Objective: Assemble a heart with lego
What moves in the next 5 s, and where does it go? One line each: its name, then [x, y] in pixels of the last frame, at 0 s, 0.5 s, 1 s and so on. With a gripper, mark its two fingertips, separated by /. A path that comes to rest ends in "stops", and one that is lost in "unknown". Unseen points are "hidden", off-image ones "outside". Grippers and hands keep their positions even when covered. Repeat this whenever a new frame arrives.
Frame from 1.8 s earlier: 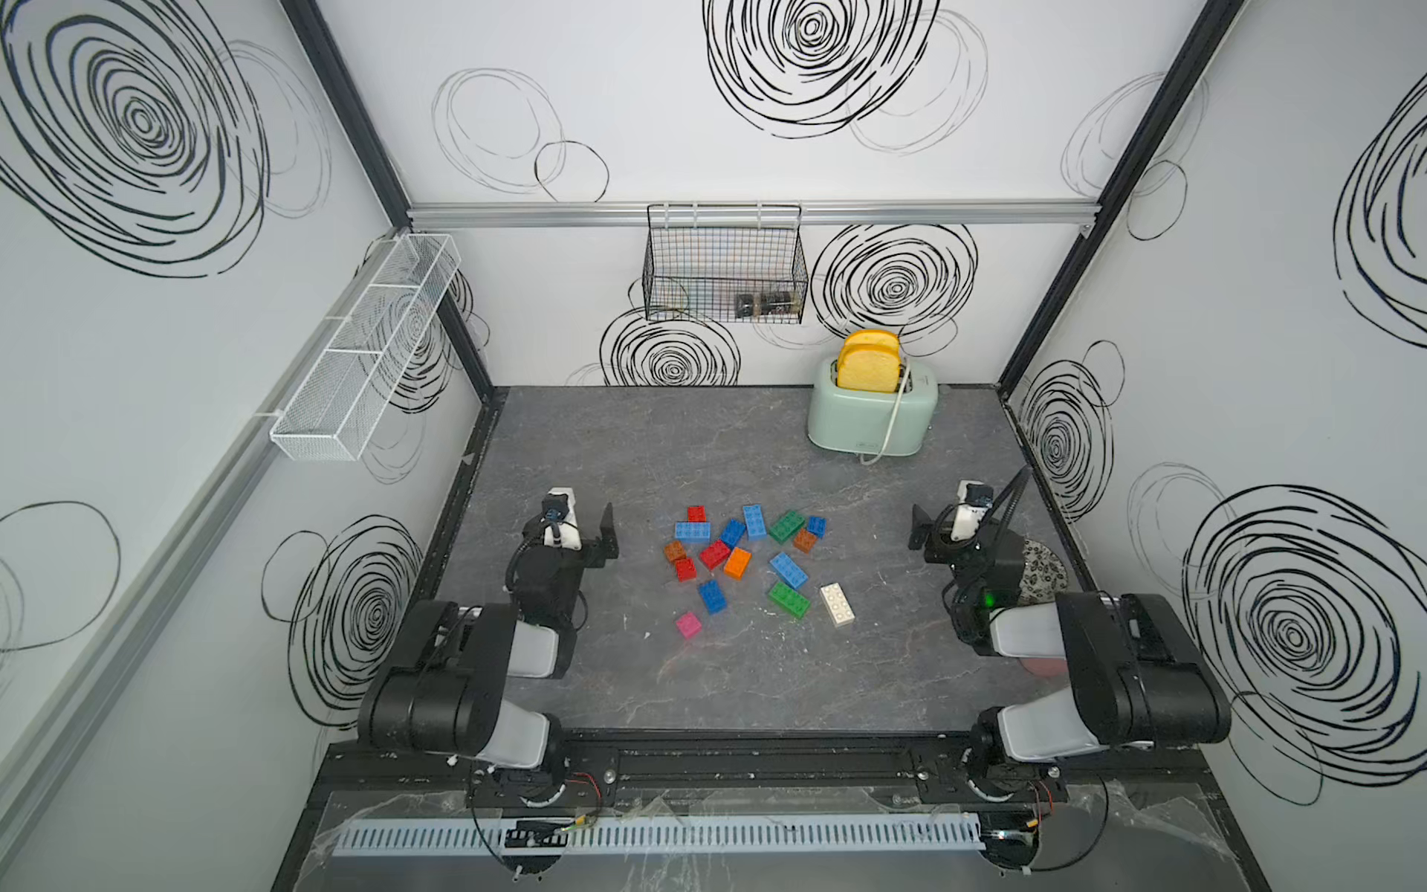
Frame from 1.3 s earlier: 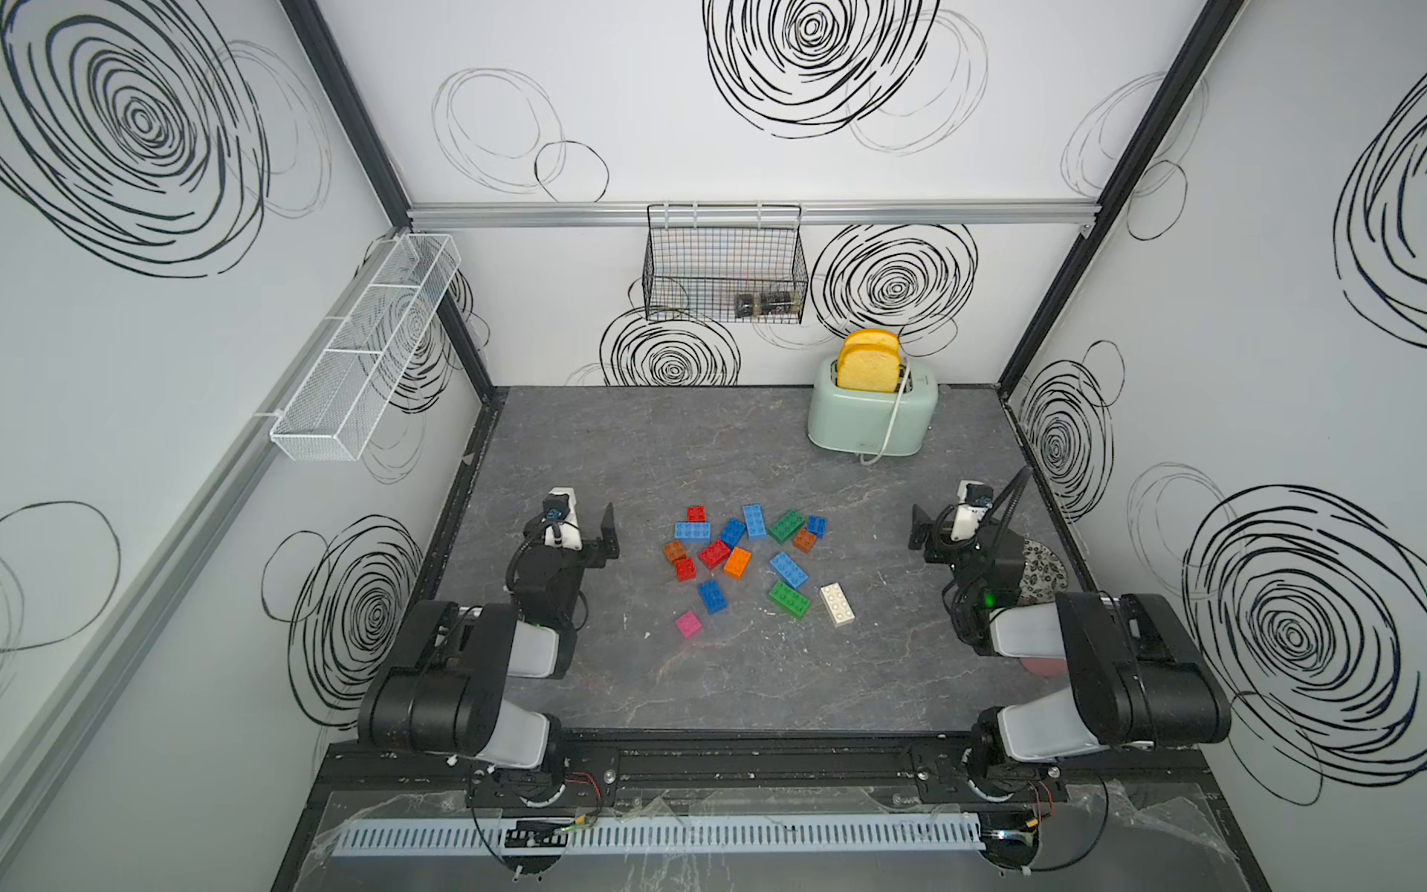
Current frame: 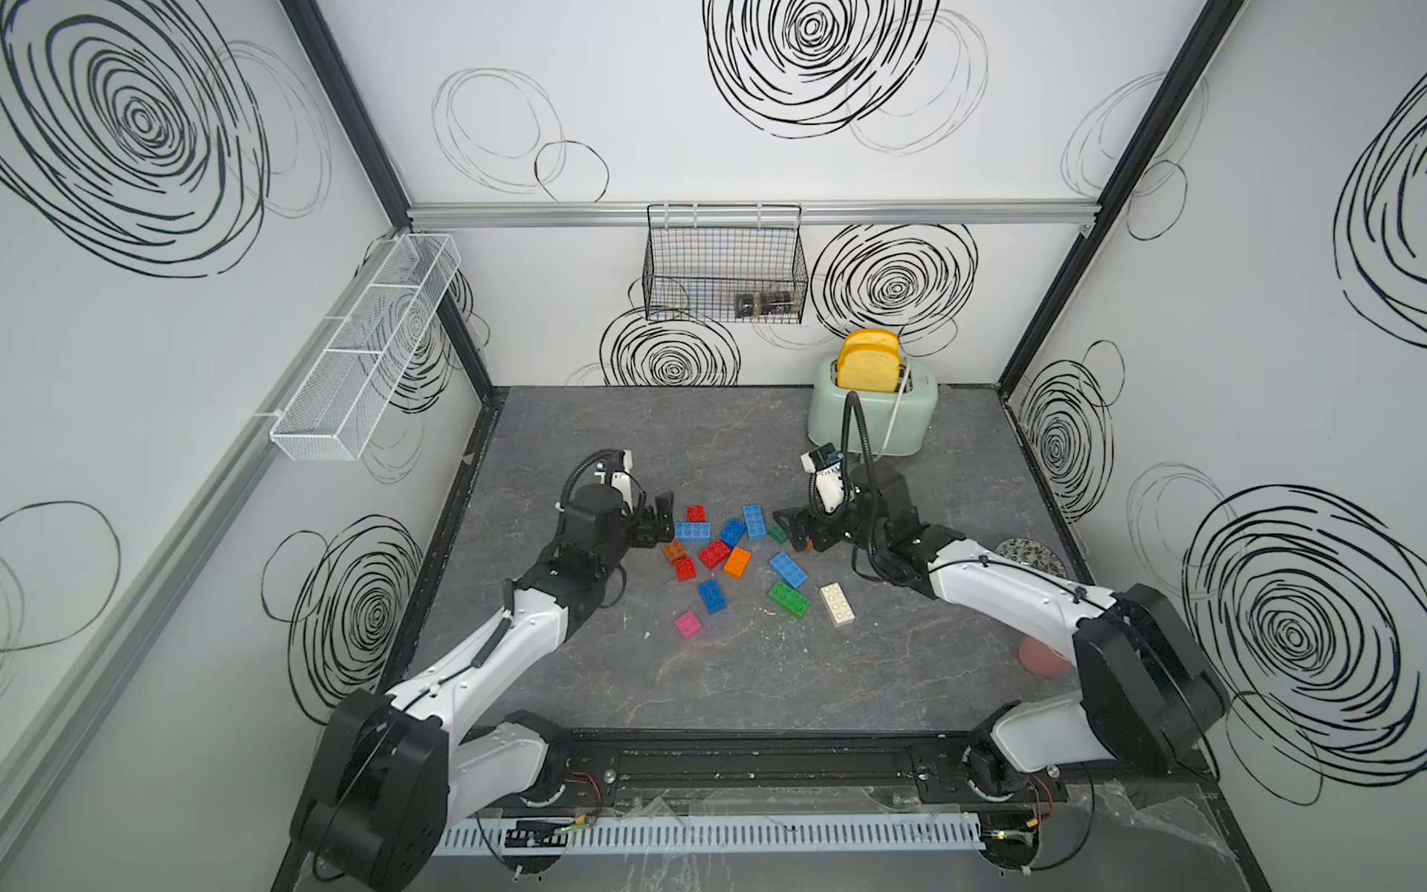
pink lego brick: [689, 624] hidden hidden hidden hidden hidden hidden hidden [745, 649] stops
left gripper: [669, 493]/[660, 500] [694, 580]/[687, 598] [702, 618]/[694, 640] [710, 625]/[699, 648] [722, 628]/[713, 647] [725, 628]/[717, 646] [732, 634]/[721, 652] [750, 643]/[738, 661] [730, 614]/[725, 639] [709, 610]/[702, 635] [702, 609]/[696, 634]
right gripper: [774, 515]/[796, 549] [771, 569]/[798, 600] [772, 598]/[801, 625] [775, 603]/[804, 630] [776, 606]/[805, 631] [778, 608]/[807, 634] [780, 609]/[809, 636] [775, 611]/[800, 634] [774, 606]/[796, 628] [761, 613]/[785, 636] [758, 617]/[783, 638]

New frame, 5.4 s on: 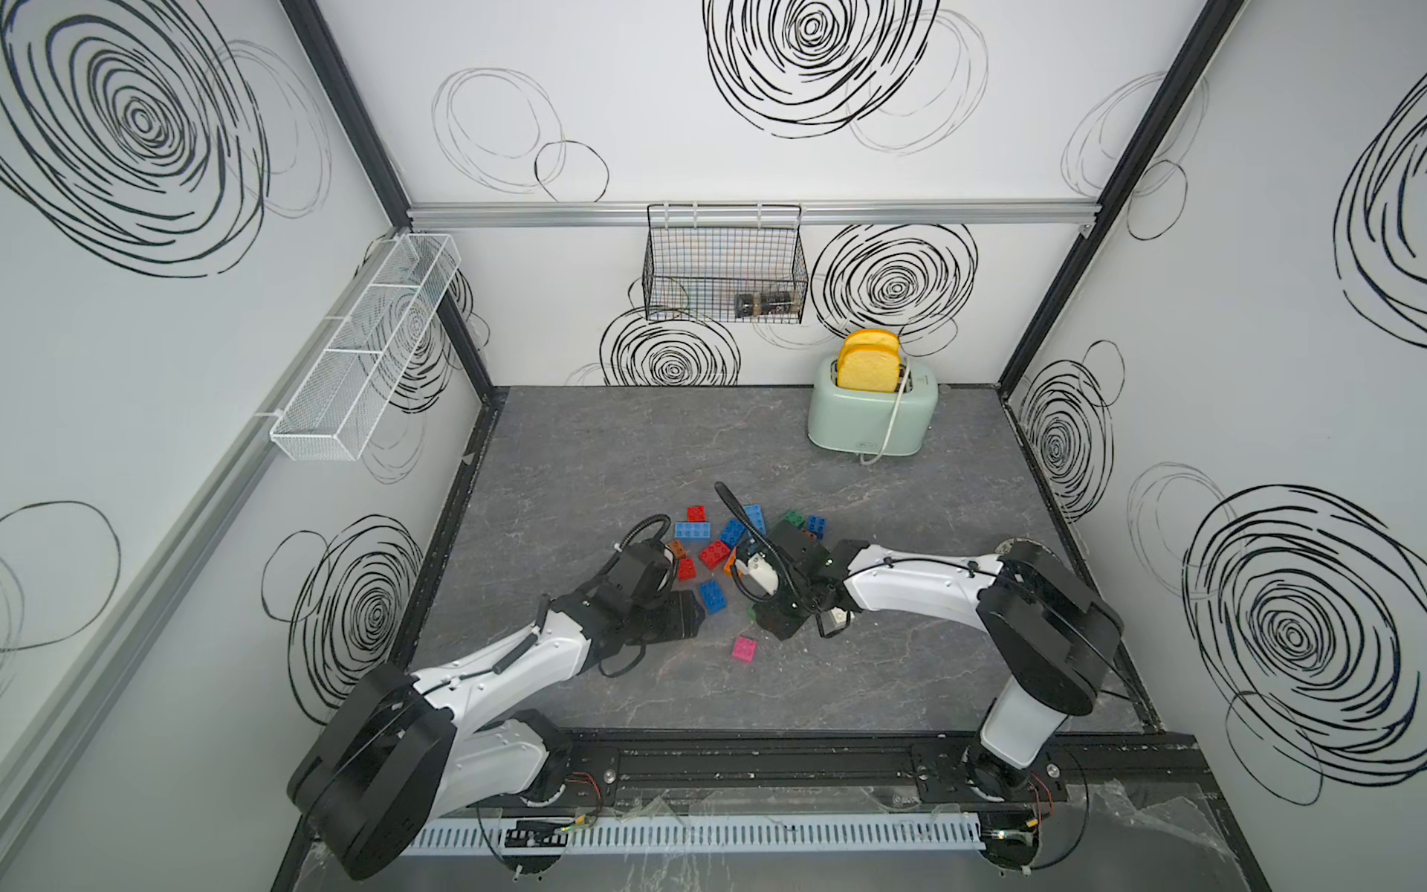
right gripper: [758, 618]/[783, 638] [754, 622]/[778, 642] [751, 618]/[776, 638] [751, 625]/[777, 644] [747, 641]/[774, 659] [742, 650]/[771, 668] [739, 653]/[770, 671] [736, 652]/[767, 669] [738, 644]/[767, 662] [740, 642]/[769, 660] [739, 614]/[769, 631]

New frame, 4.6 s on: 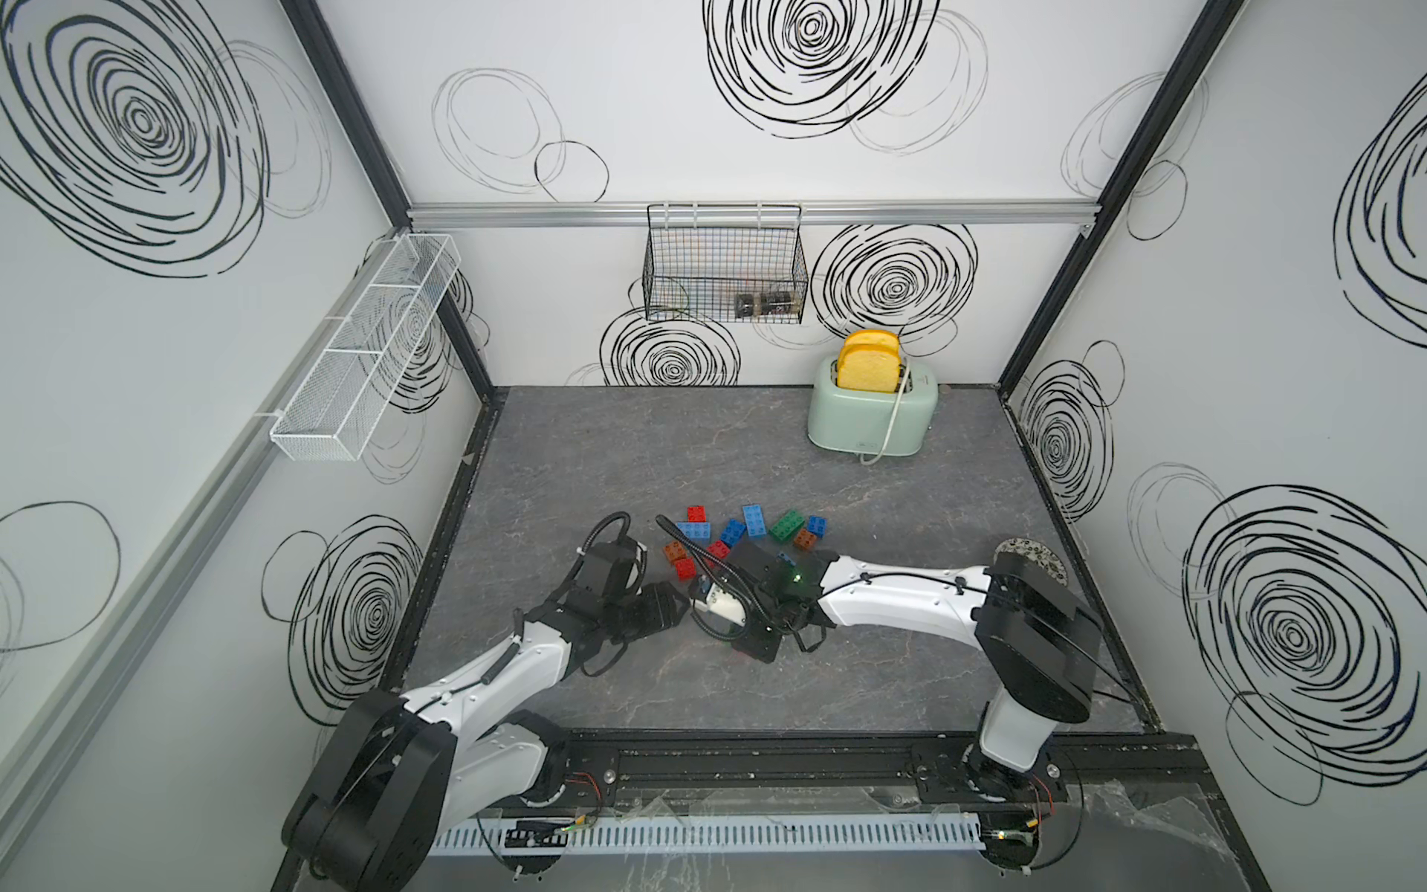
left gripper: [685, 598]/[678, 622] [688, 595]/[679, 619] [683, 591]/[672, 614] [676, 589]/[665, 612] [674, 590]/[663, 613] [672, 591]/[662, 613] [687, 598]/[676, 620] [726, 609]/[711, 633] [745, 616]/[727, 637] stops
right gripper: [740, 642]/[769, 660] [739, 607]/[769, 624] [720, 588]/[748, 605] [697, 595]/[721, 611] [691, 603]/[713, 618] [693, 606]/[716, 621] [715, 582]/[738, 598] [749, 598]/[777, 615] [752, 628]/[781, 646] [748, 637]/[777, 655] [743, 645]/[771, 663]

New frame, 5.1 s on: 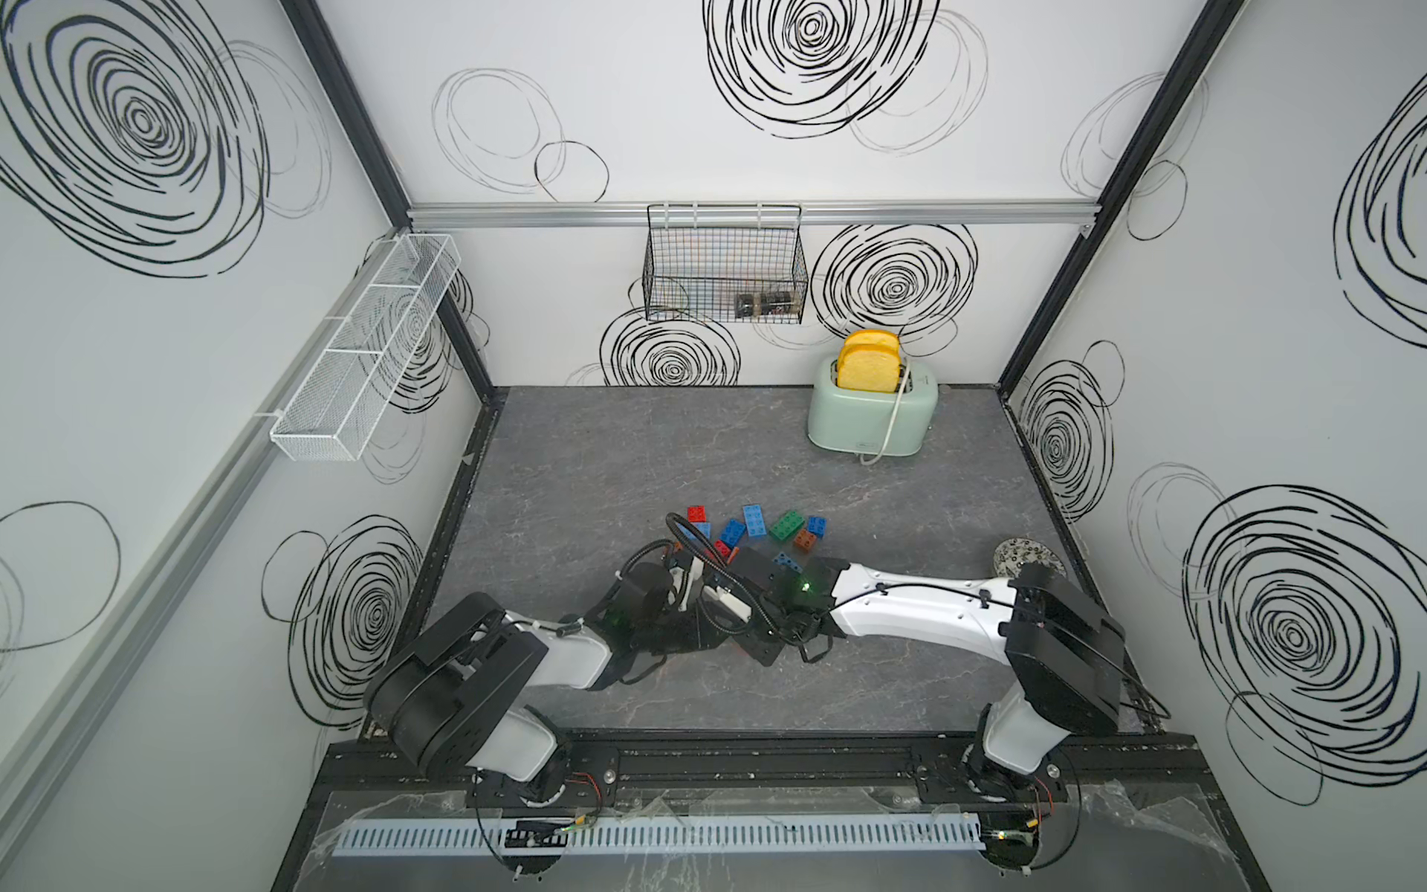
left gripper: [747, 622]/[729, 642] [746, 623]/[728, 643] [745, 624]/[728, 644] [745, 624]/[727, 644] [716, 604]/[702, 627] [691, 598]/[678, 622] [685, 593]/[671, 615] stops
right gripper: [742, 647]/[769, 665] [742, 648]/[769, 666] [742, 650]/[769, 668] [742, 651]/[769, 669] [734, 644]/[760, 662] [725, 649]/[758, 671] [716, 600]/[745, 618] [716, 582]/[738, 595] [727, 584]/[749, 600] [712, 575]/[731, 591] [713, 575]/[730, 591]

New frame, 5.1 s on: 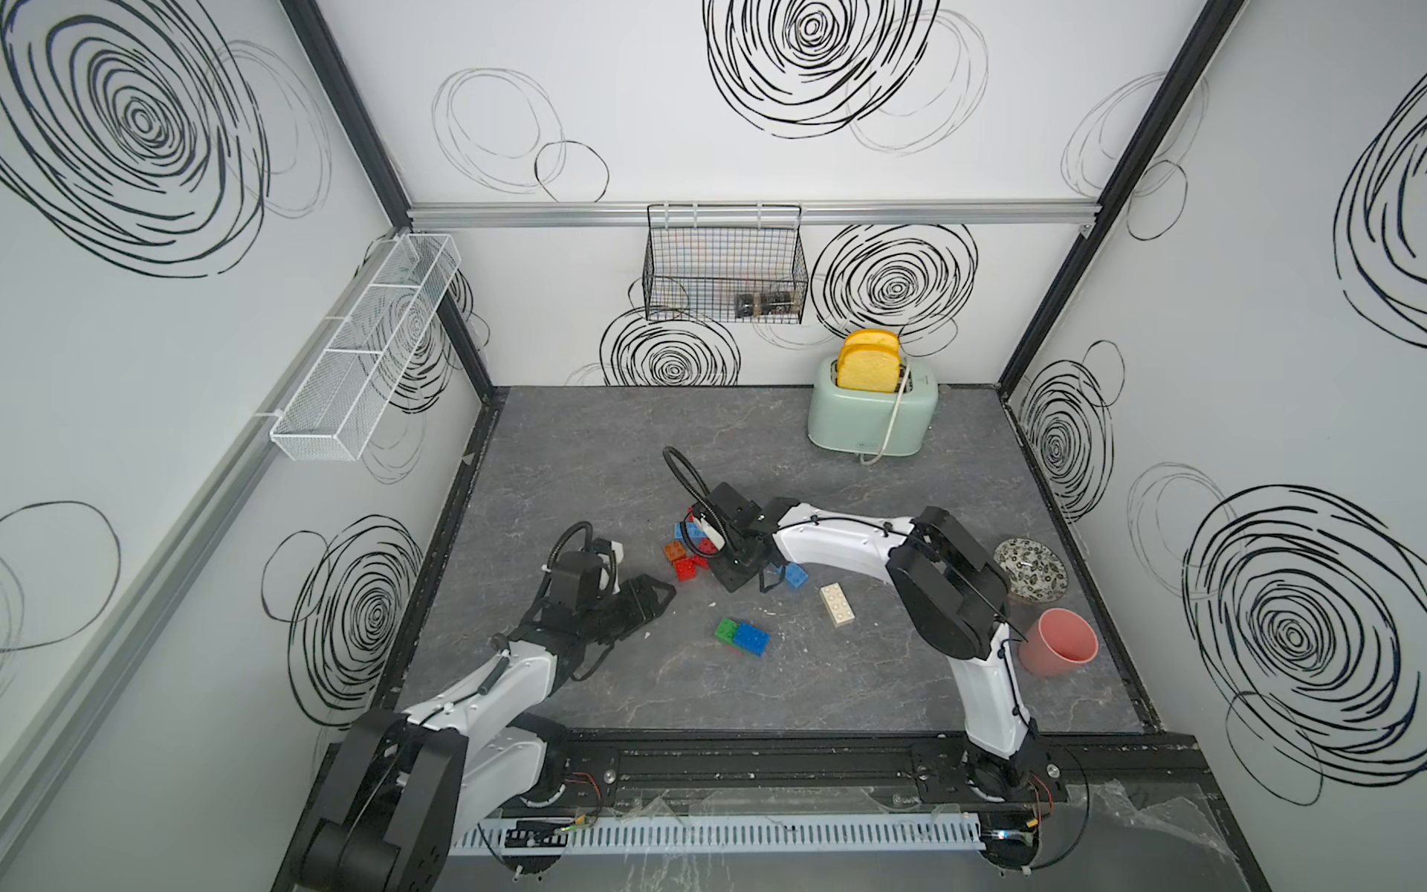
right gripper: [713, 575]/[731, 591] [720, 578]/[738, 593] [722, 579]/[740, 593] [722, 580]/[740, 593] [722, 578]/[740, 593] [712, 602]/[732, 617] [706, 631]/[728, 649] [714, 634]/[738, 652] [718, 639]/[741, 657] stops

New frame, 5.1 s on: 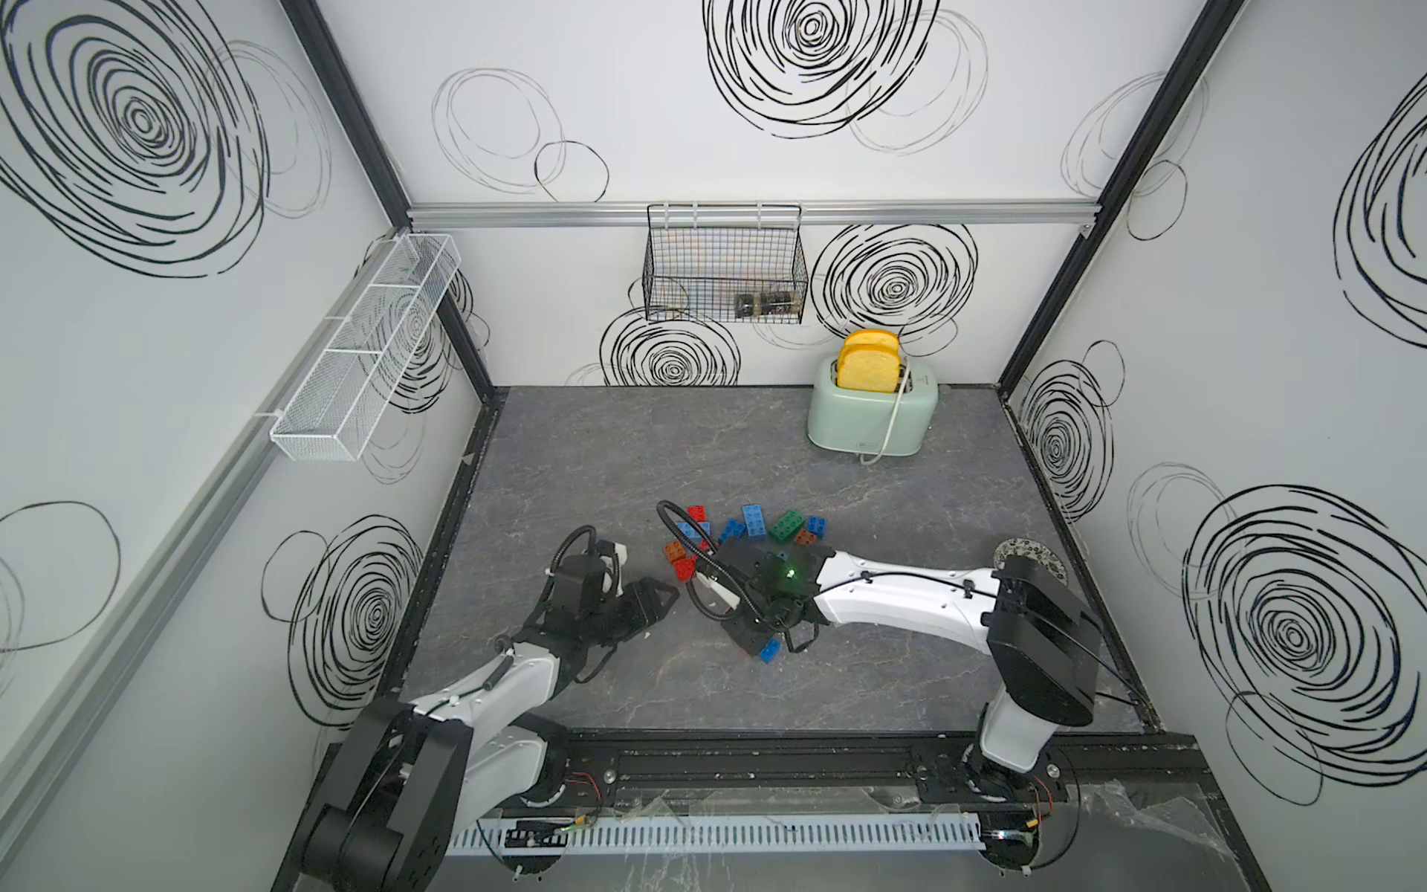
left gripper: [680, 591]/[667, 615] [680, 591]/[667, 615] [681, 592]/[667, 615] [682, 593]/[668, 615] [682, 593]/[669, 616] [682, 593]/[669, 618] [682, 593]/[669, 616] [682, 592]/[668, 615] [678, 589]/[664, 613] [709, 600]/[693, 624] [722, 608]/[705, 631]
right gripper: [729, 638]/[754, 656] [729, 642]/[754, 660] [730, 643]/[754, 661] [731, 644]/[755, 662] [731, 645]/[756, 663] [729, 648]/[754, 666] [732, 638]/[756, 656] [731, 630]/[756, 648] [720, 627]/[745, 642] [734, 586]/[763, 604] [765, 579]/[788, 595]

